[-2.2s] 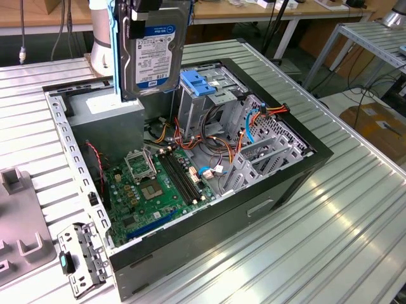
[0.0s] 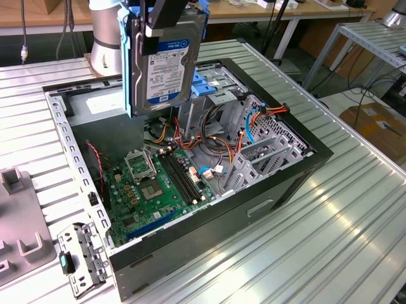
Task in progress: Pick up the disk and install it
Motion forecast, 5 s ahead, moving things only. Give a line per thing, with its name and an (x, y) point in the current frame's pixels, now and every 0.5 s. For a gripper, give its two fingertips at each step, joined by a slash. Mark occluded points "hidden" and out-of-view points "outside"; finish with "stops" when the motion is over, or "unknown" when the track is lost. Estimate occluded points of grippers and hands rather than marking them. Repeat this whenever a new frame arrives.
hard disk in blue caddy: (163, 61) (167, 65) (172, 70) (176, 71) (180, 73) (184, 74) (188, 75) (193, 79) (198, 84) (203, 89) (206, 92)
gripper: (142, 42)/(152, 53) (145, 46)/(156, 58) (149, 51)/(160, 63) (152, 53)/(162, 65) (159, 52)/(170, 64) (166, 52)/(177, 64) (169, 55)/(180, 67) (173, 60)/(185, 72) (177, 65)/(189, 78) (182, 71)/(195, 84) (189, 73)/(202, 86)

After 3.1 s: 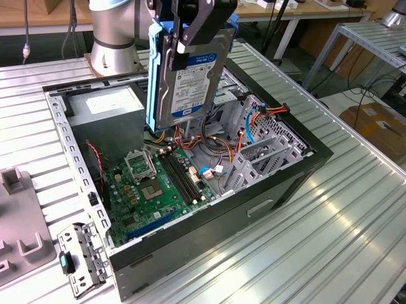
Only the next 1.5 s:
hard disk in blue caddy: (189, 75) (194, 80) (199, 85) (204, 90)
gripper: (170, 56)/(181, 69) (174, 61)/(186, 73) (178, 66)/(190, 79) (183, 72)/(196, 85)

